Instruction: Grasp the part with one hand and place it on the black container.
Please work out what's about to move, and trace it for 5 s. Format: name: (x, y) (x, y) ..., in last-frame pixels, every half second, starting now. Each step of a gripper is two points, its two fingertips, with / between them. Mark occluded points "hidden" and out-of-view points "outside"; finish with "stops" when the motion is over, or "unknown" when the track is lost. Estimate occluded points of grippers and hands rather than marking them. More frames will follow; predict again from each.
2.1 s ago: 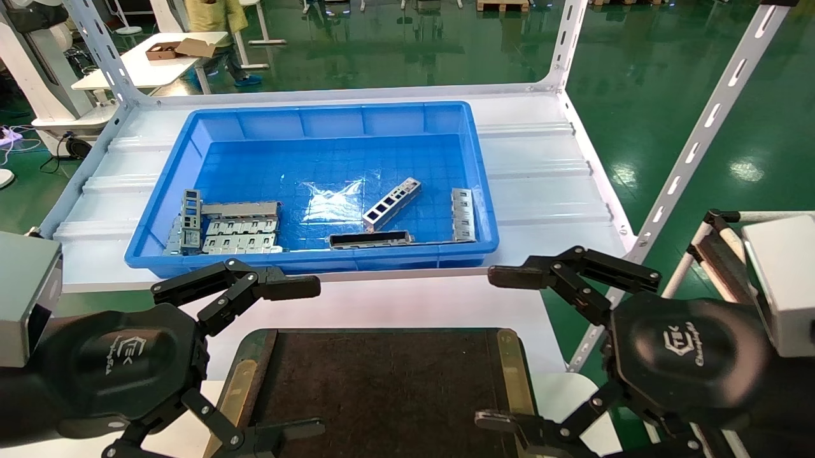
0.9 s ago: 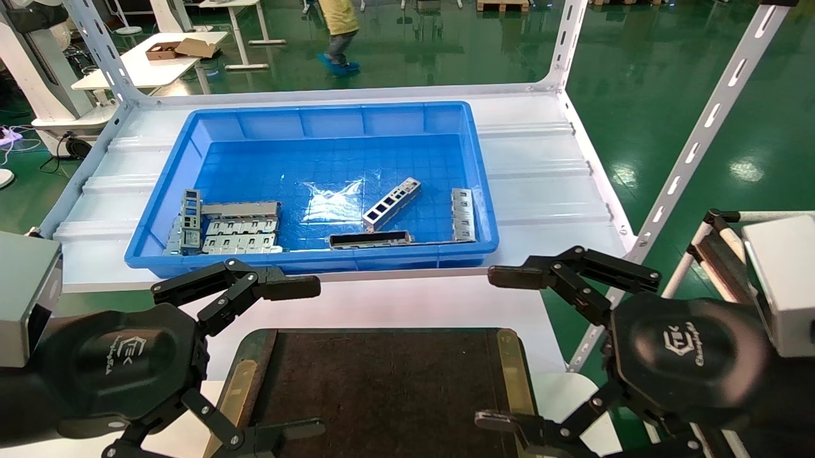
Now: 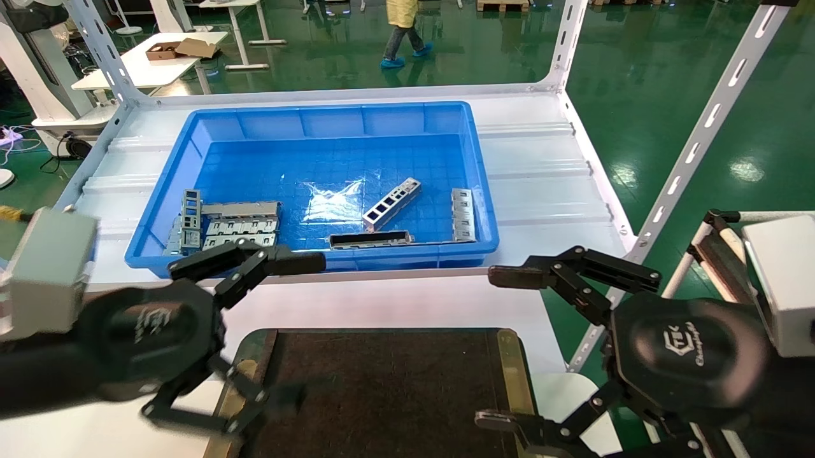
silver perforated metal bracket: (391, 204) (391, 204) (391, 204) (391, 204) (391, 204) (391, 204) (390, 204) (389, 194) (389, 172) (403, 137) (406, 187)
robot's left gripper: (328, 328)/(318, 235) (371, 230)/(347, 167) (399, 161)/(369, 119) (408, 156)/(377, 123) (408, 169)/(377, 139) (407, 174)/(376, 148) (401, 172)/(379, 155) (395, 164)/(385, 157) (394, 135)/(386, 130) (408, 102)/(400, 98) (402, 143)/(394, 136)
robot's right gripper: (503, 333)/(513, 234) (503, 333)/(513, 234) (503, 333)/(513, 234) (503, 333)/(513, 234) (503, 333)/(513, 234) (500, 328)/(509, 237) (491, 308)/(498, 249) (487, 286)/(490, 266) (487, 278)/(488, 273) stops

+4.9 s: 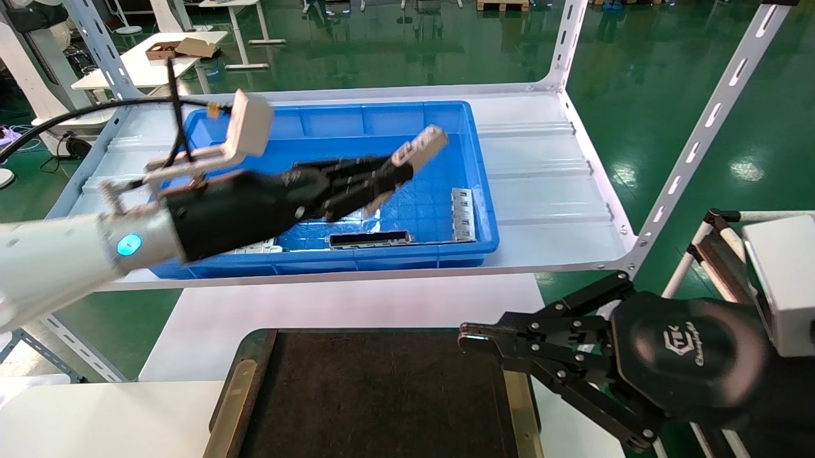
silver perforated metal bracket: (405, 170) (405, 286) (399, 359) (391, 382) (390, 375) (395, 372) (396, 378) (396, 382) stops
robot's left gripper: (403, 131)/(396, 124) (399, 243)/(392, 235) (397, 315)/(390, 308) (391, 333)/(382, 330) (389, 331)/(380, 331) (395, 325)/(386, 324) (397, 331)/(388, 331) (396, 336)/(388, 336) (398, 335)/(388, 336) (413, 320)/(394, 319) (404, 330)/(374, 316)
robot's right gripper: (487, 278)/(488, 273) (487, 278)/(488, 273) (487, 278)/(488, 273) (487, 278)/(488, 273) (487, 278)/(488, 273) (487, 278)/(488, 273) (487, 278)/(488, 273) (487, 278)/(488, 273) (487, 279)/(488, 272) (488, 294)/(492, 259) (495, 317)/(503, 243)

